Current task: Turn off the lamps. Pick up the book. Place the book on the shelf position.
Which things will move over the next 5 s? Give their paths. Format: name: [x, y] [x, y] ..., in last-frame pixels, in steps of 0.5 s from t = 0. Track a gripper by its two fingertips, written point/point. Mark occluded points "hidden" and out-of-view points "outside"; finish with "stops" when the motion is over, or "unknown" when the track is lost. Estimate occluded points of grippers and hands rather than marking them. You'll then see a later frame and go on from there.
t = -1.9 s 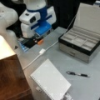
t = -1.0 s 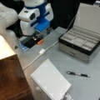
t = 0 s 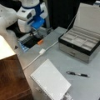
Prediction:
robot gripper: [32, 36]/[41, 28] [33, 35]/[39, 30] [34, 34]/[37, 32] [34, 33]/[35, 32] [34, 33]/[35, 32] [34, 33]/[35, 32] [35, 34]/[36, 33] [36, 35]/[37, 34] [37, 36]/[38, 35] [38, 38]/[39, 37] [39, 41]/[40, 40]

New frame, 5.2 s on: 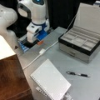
robot gripper: [39, 42]/[40, 41] [40, 46]/[41, 45] [40, 49]/[41, 48] [40, 51]/[41, 50] [40, 51]/[41, 50] [40, 52]/[42, 51] [41, 52]/[42, 51] [42, 53]/[43, 52] [42, 53]/[43, 52] [40, 51]/[41, 50] [38, 47]/[39, 46]

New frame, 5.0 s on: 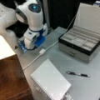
robot gripper: [38, 47]/[39, 46] [37, 44]/[38, 43] [36, 41]/[37, 40] [35, 38]/[37, 37] [38, 39]/[39, 38] [40, 41]/[41, 40] [41, 44]/[42, 43] [42, 47]/[43, 45] [42, 49]/[43, 48] [42, 51]/[44, 50] [42, 52]/[44, 50]

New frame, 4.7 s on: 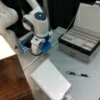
robot gripper: [42, 51]/[44, 50] [42, 52]/[44, 51] [42, 51]/[43, 50] [42, 51]/[43, 50] [42, 50]/[43, 49] [41, 50]/[43, 48] [40, 44]/[41, 43] [38, 39]/[41, 37] [37, 39]/[43, 34] [38, 39]/[45, 34] [40, 39]/[49, 33]

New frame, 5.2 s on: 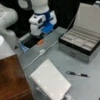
robot gripper: [42, 39]/[51, 32] [44, 39]/[53, 32] [44, 40]/[54, 34] [49, 43]/[58, 38] [51, 47]/[60, 43] [52, 50]/[60, 49] [55, 52]/[60, 54] [55, 55]/[58, 59] [56, 57]/[57, 62] [56, 60]/[55, 65] [55, 60]/[54, 65]

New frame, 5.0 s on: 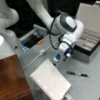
robot gripper: [55, 60]/[54, 65] [55, 61]/[54, 65] [55, 62]/[54, 65] [54, 63]/[54, 64] [54, 62]/[53, 64] [53, 61]/[53, 64] [52, 60]/[52, 64] [50, 60]/[50, 65] [49, 61]/[48, 66] [48, 61]/[47, 66] [47, 62]/[47, 67]

